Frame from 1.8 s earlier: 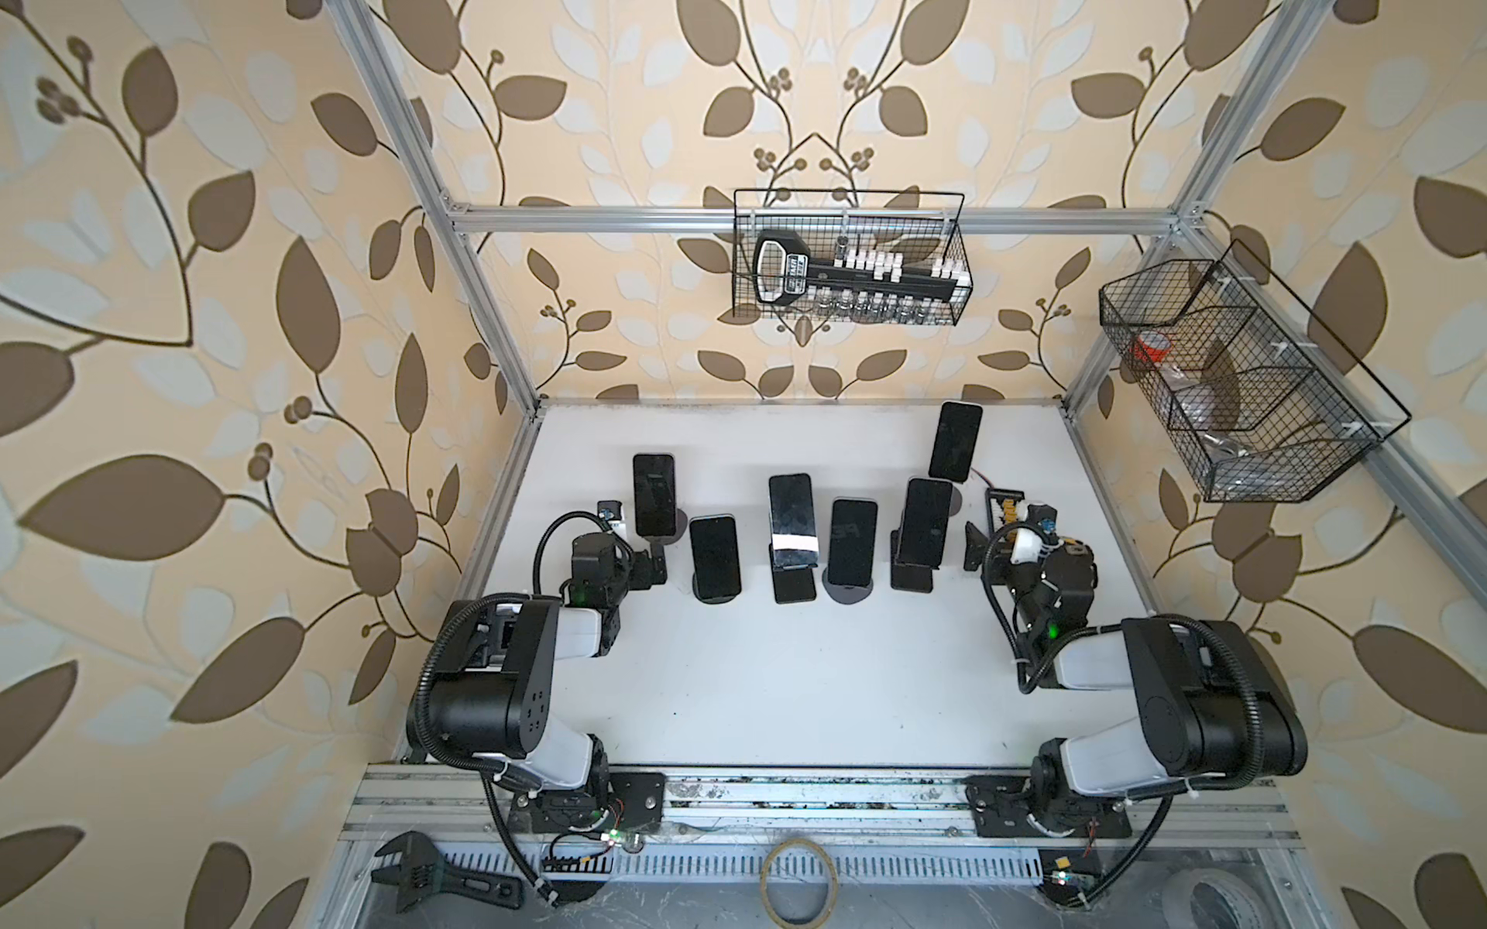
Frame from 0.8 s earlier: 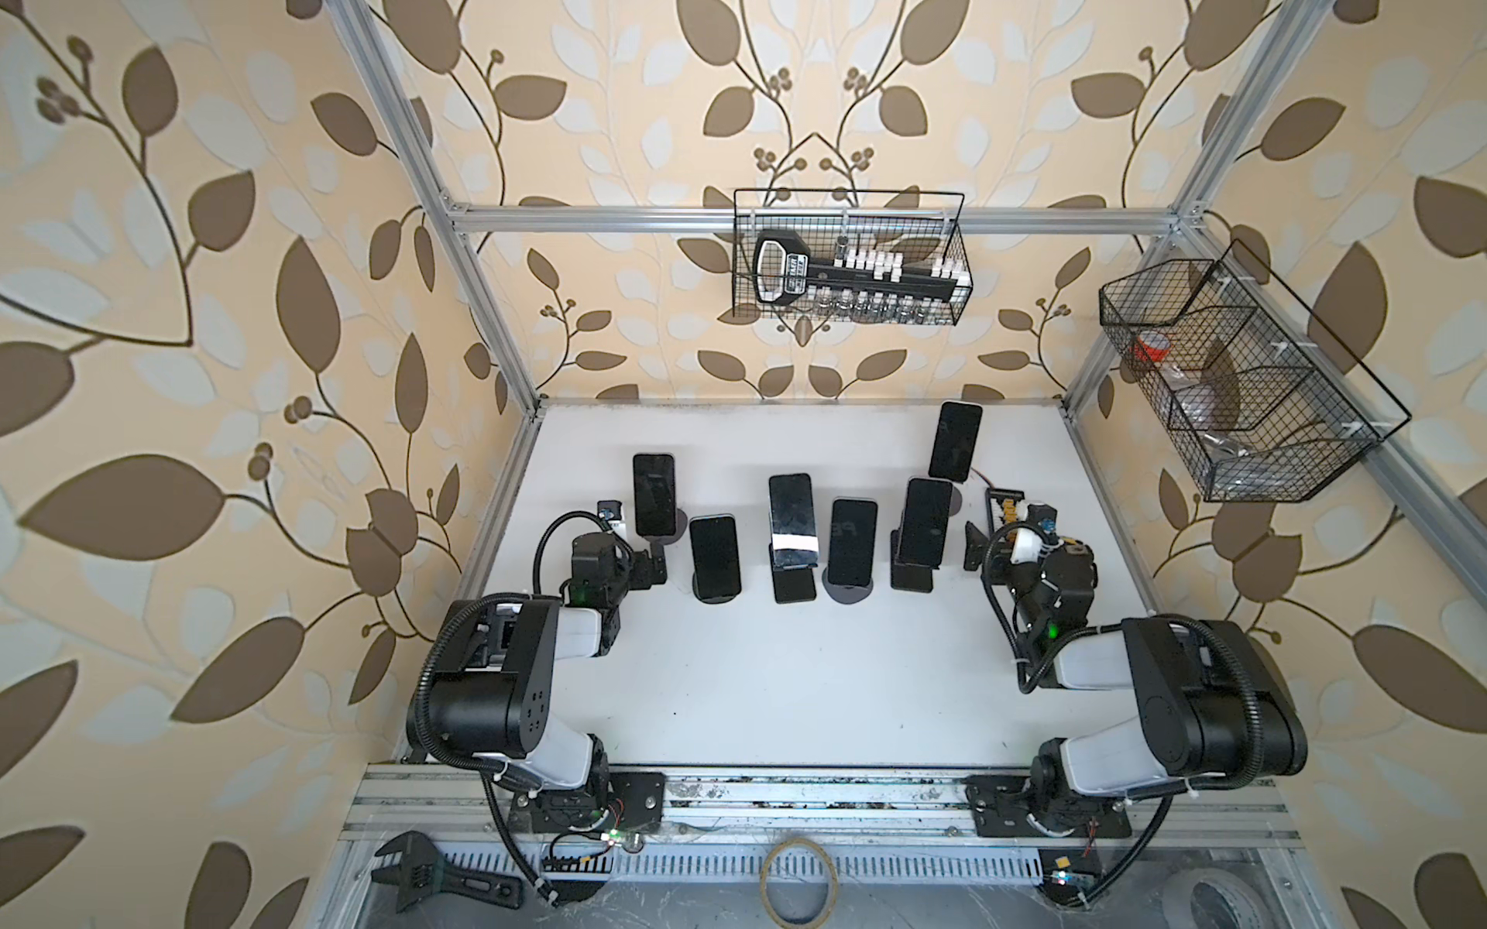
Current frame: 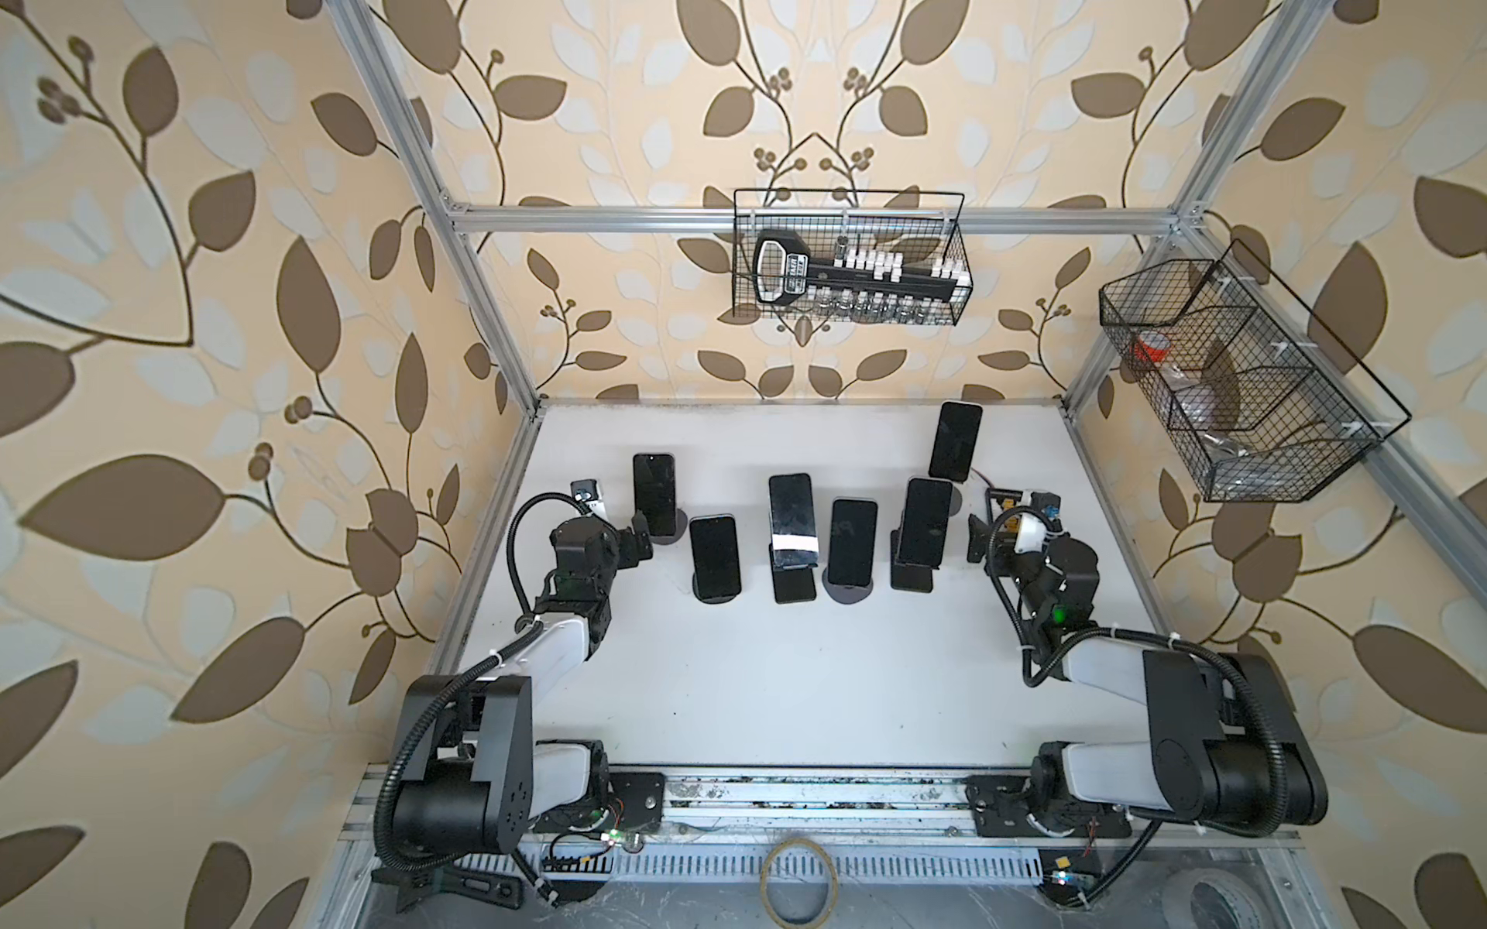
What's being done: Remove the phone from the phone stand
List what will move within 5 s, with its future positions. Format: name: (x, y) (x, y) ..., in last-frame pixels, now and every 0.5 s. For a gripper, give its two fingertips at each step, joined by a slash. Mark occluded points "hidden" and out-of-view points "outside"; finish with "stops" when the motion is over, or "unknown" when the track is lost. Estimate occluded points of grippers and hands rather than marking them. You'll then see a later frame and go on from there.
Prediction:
robot's left gripper: (582, 525)/(639, 516) (566, 444)/(626, 437) (621, 360)/(683, 376) (788, 389)/(820, 441) (856, 492)/(896, 544) (807, 500)/(857, 545) (799, 515)/(851, 555) stops
robot's right gripper: (971, 518)/(1028, 520) (986, 471)/(1046, 475) (1005, 423)/(1064, 441) (989, 412)/(1034, 429) (948, 462)/(997, 475) (916, 497)/(969, 506) (901, 491)/(954, 502) stops

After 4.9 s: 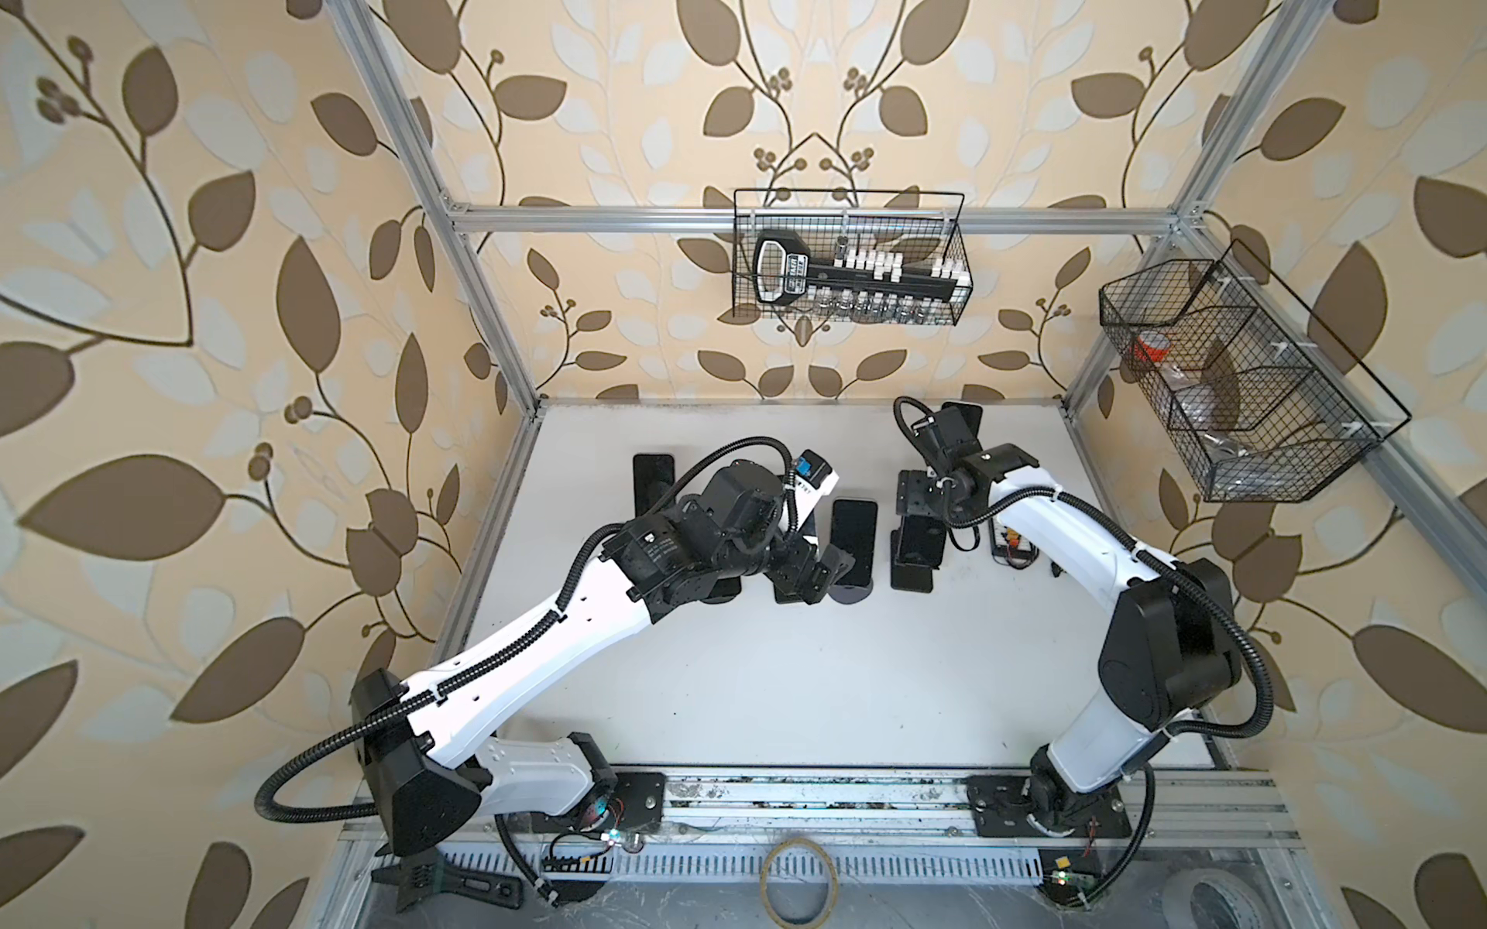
black smartphone: (925, 523) (925, 523) (925, 523) (925, 523) (925, 523) (929, 520) (934, 516) (942, 518) (949, 526) (959, 547) (968, 580)
robot's left gripper: (797, 521)/(850, 563) (796, 524)/(849, 565) (797, 525)/(851, 566) (797, 523)/(851, 564) (794, 525)/(848, 565) (795, 523)/(849, 564) (796, 523)/(849, 564) (799, 523)/(852, 563) (810, 520)/(864, 558) (819, 527)/(872, 562) (841, 549)/(893, 589)
robot's right gripper: (905, 501)/(954, 507) (905, 501)/(948, 506) (904, 501)/(946, 505) (901, 501)/(944, 503) (902, 501)/(945, 503) (907, 500)/(950, 501) (911, 497)/(955, 498) (921, 497)/(966, 498) (922, 503)/(968, 505) (932, 522)/(979, 524) (946, 552)/(994, 557)

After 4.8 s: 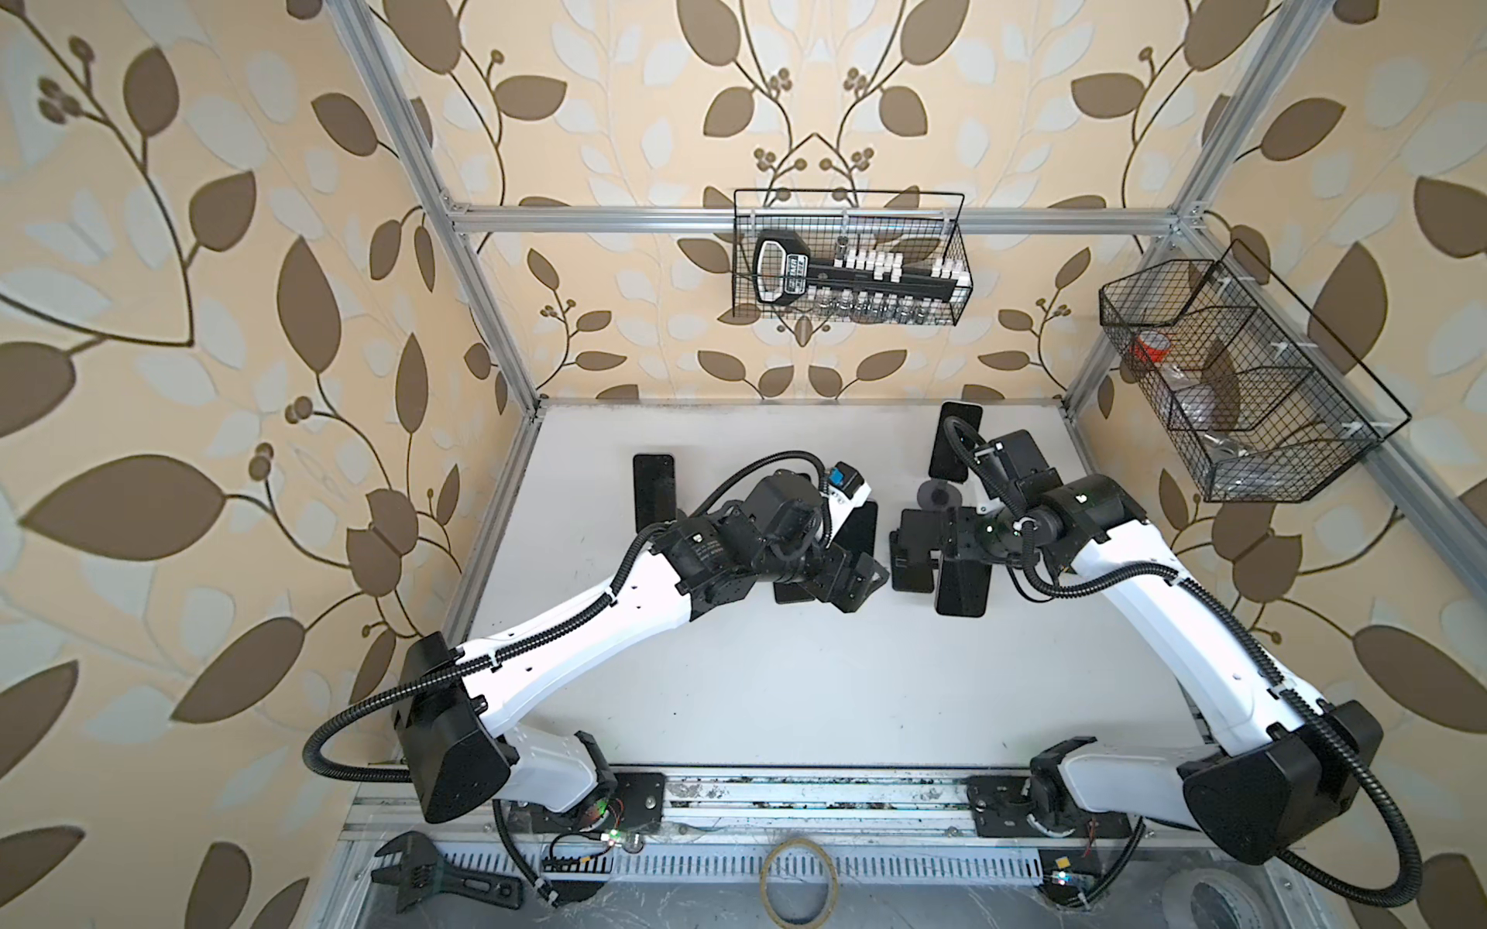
black smartphone: (967, 567) (971, 599) (968, 626) (964, 653) (966, 654) (969, 656) (971, 657) (973, 657) (976, 656) (980, 654) (992, 647)
robot's left gripper: (832, 540)/(885, 577) (851, 567)/(904, 609) (855, 586)/(907, 630) (859, 599)/(910, 642) (859, 602)/(909, 647) (874, 594)/(921, 641) (881, 583)/(927, 633) stops
robot's right gripper: (941, 542)/(988, 546) (945, 572)/(993, 576) (943, 618)/(990, 622) (938, 627)/(984, 630) (938, 628)/(983, 633) (944, 633)/(988, 639) (946, 633)/(989, 639) (950, 635)/(993, 641) (950, 634)/(993, 640) (957, 631)/(1000, 637) (970, 621)/(1014, 629)

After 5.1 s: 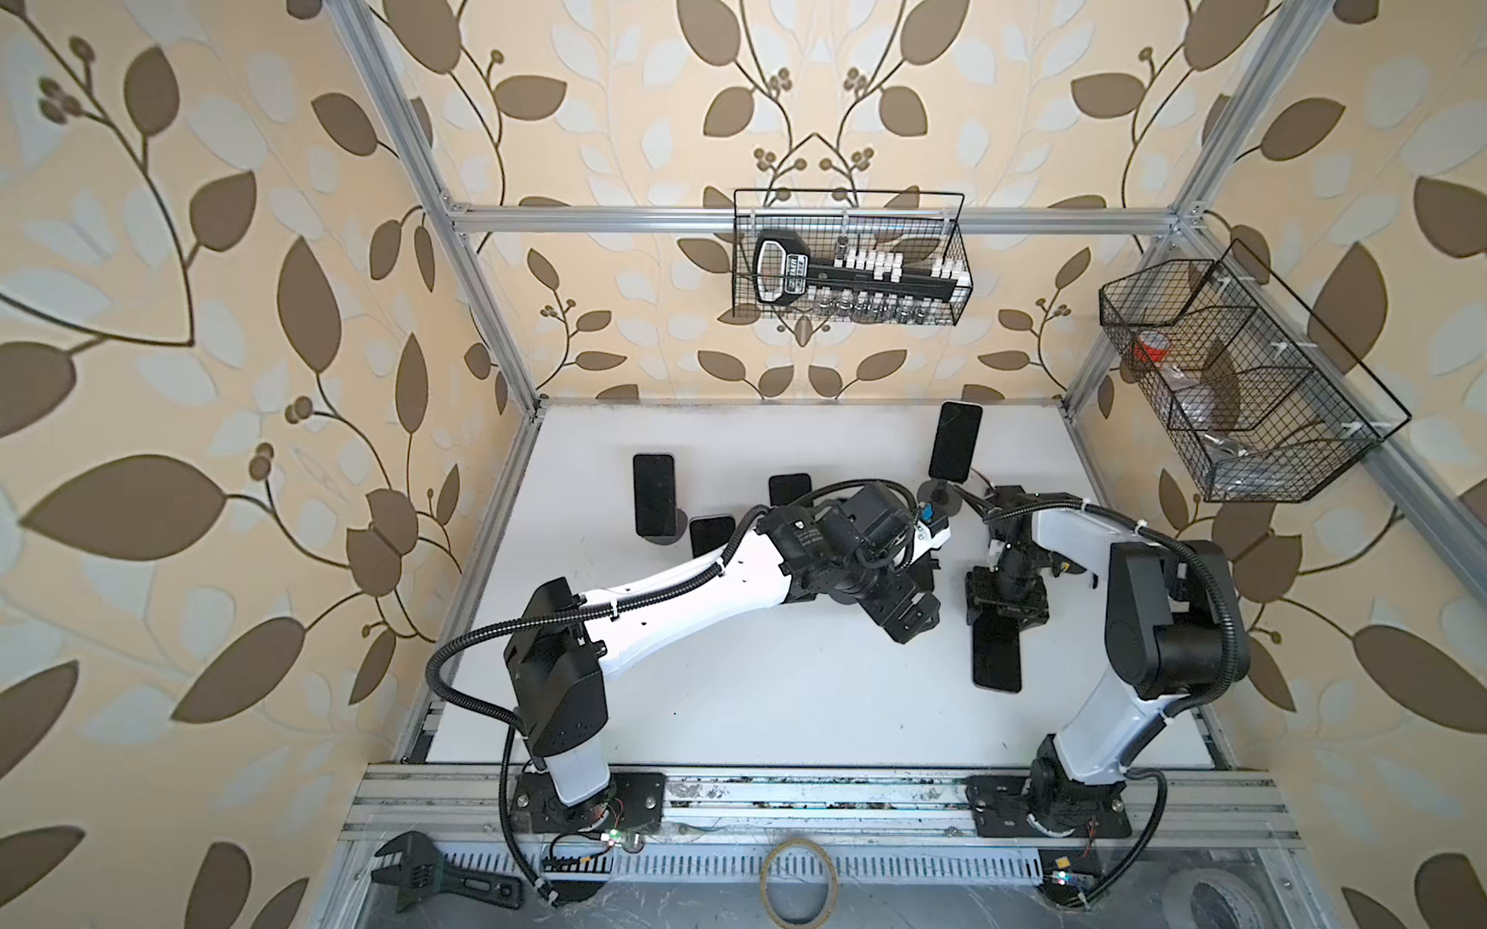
robot's left gripper: (887, 572)/(934, 621) (878, 574)/(924, 624) (871, 573)/(917, 625) (859, 575)/(905, 628) (853, 573)/(896, 629) (844, 567)/(886, 626) (840, 568)/(881, 628) (826, 559)/(871, 619) (776, 545)/(827, 604) (713, 550)/(774, 598) (646, 576)/(715, 606)
robot's right gripper: (971, 622)/(1015, 629) (971, 621)/(1015, 628) (982, 619)/(1026, 626) (982, 619)/(1026, 626) (977, 616)/(1031, 626) (971, 597)/(1031, 613) (976, 568)/(1037, 586) (985, 539)/(1048, 562) (952, 495)/(1014, 519) (888, 449)/(950, 467) (817, 453)/(879, 457)

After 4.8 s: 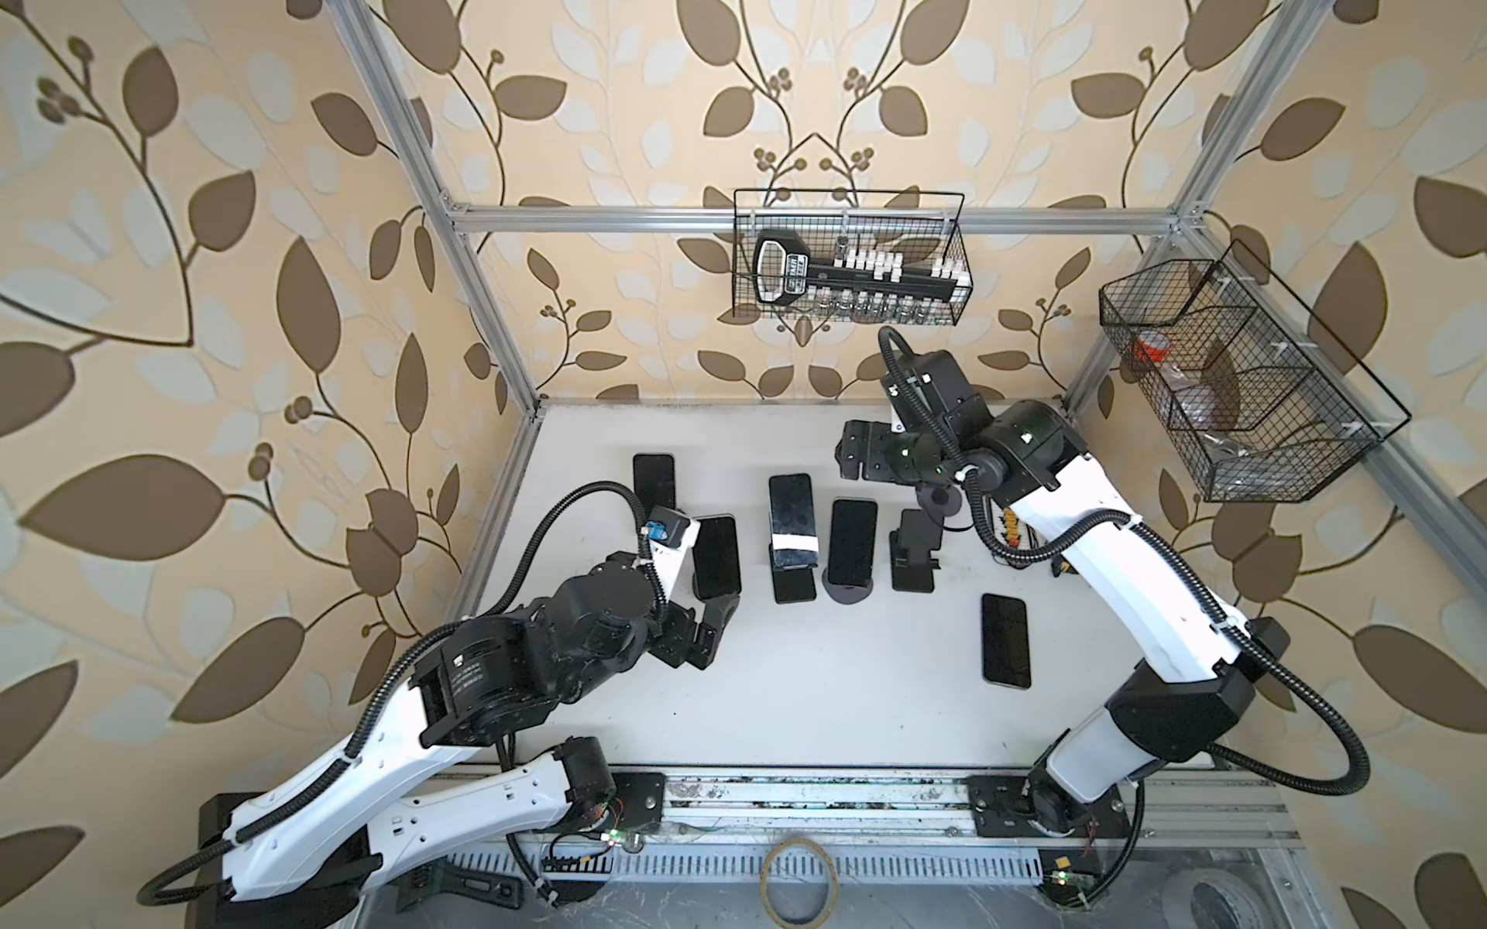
robot's left gripper: (669, 565)/(736, 601) (631, 584)/(700, 608) (609, 595)/(680, 608) (600, 579)/(675, 578) (615, 518)/(682, 504) (616, 490)/(677, 478) (628, 486)/(685, 479) stops
robot's right gripper: (839, 453)/(902, 461) (796, 456)/(858, 458) (750, 484)/(812, 479) (722, 486)/(781, 476) (752, 493)/(806, 483) (760, 507)/(810, 491) (752, 508)/(800, 491) (745, 515)/(792, 498) stops

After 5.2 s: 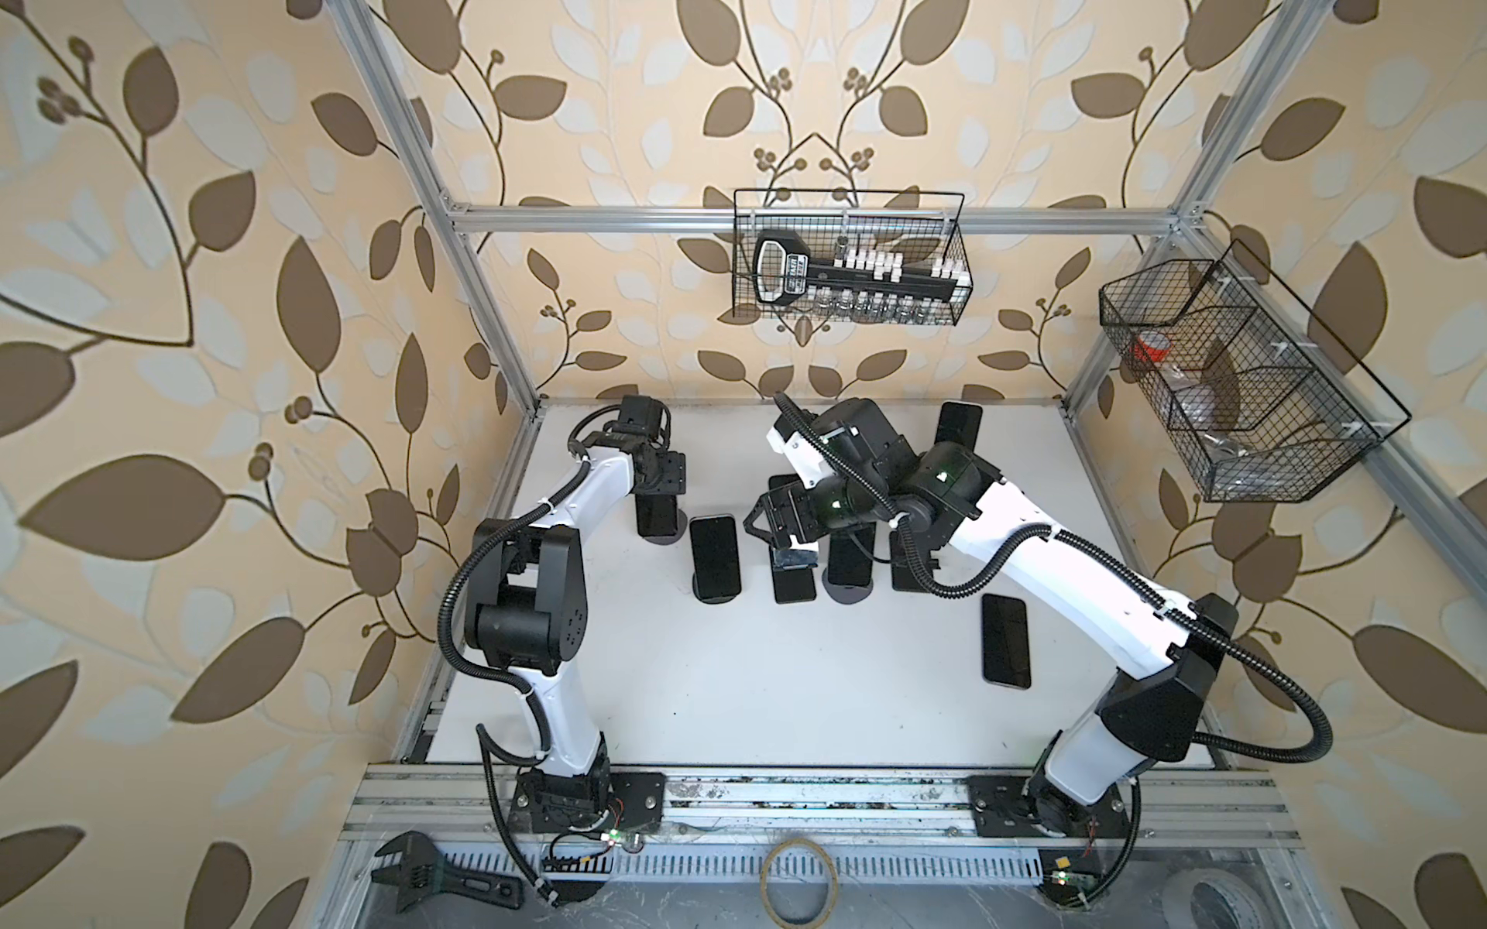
black smartphone: (655, 495) (655, 495) (654, 486) (644, 485) (630, 497) (611, 555) (609, 602) (621, 616) (619, 622) (605, 633) (599, 639)
robot's left gripper: (638, 481)/(678, 479) (638, 481)/(678, 479) (636, 471)/(677, 470) (626, 454)/(670, 452) (605, 479)/(653, 476) (587, 537)/(637, 531) (585, 580)/(636, 572) (600, 595)/(649, 588) (602, 603)/(649, 599) (586, 618)/(631, 612) (582, 626)/(627, 621)

